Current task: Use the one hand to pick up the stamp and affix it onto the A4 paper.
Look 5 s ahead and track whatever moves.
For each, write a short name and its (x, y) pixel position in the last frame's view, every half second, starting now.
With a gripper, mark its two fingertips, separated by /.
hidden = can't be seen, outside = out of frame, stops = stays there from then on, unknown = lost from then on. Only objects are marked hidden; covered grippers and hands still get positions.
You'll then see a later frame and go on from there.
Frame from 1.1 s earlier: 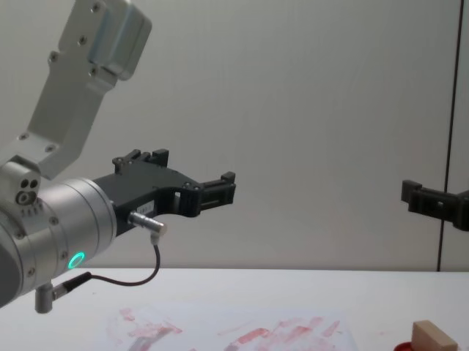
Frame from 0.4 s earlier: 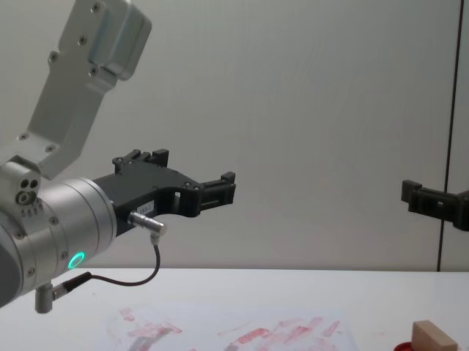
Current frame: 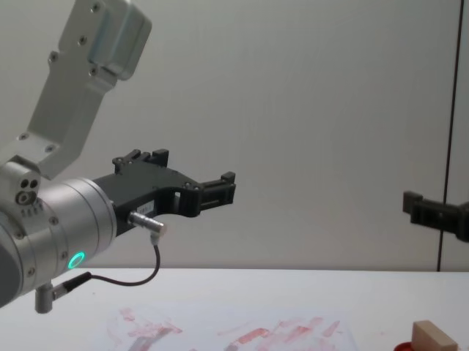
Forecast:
wooden block stamp: (435, 346) (435, 346) (435, 346) (433, 346) (431, 345) (414, 337) (375, 315) (334, 328) (322, 350) (322, 350) (333, 341)
right gripper: (411, 201)/(468, 187) (420, 263)/(468, 247) (421, 337)/(468, 320) (423, 342)/(463, 331) (426, 348)/(456, 343) (413, 344)/(437, 341) (375, 327)/(399, 321) (335, 340)/(360, 333) outside outside (333, 350)/(356, 346)

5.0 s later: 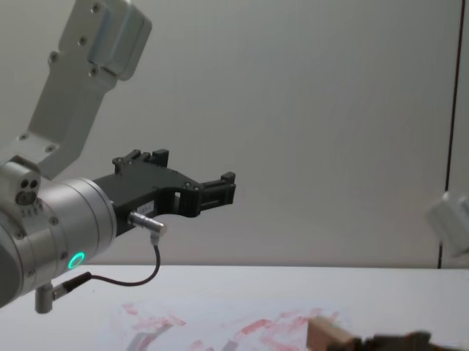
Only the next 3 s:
wooden block stamp: (333, 341) (365, 327) (398, 312) (414, 325) (420, 340) (420, 345) (420, 345)
right gripper: (333, 350)/(356, 346) (366, 337)/(390, 332) (400, 324)/(423, 318) (416, 337)/(440, 331) (425, 350)/(449, 345) (418, 343)/(455, 334) (405, 332)/(459, 311)

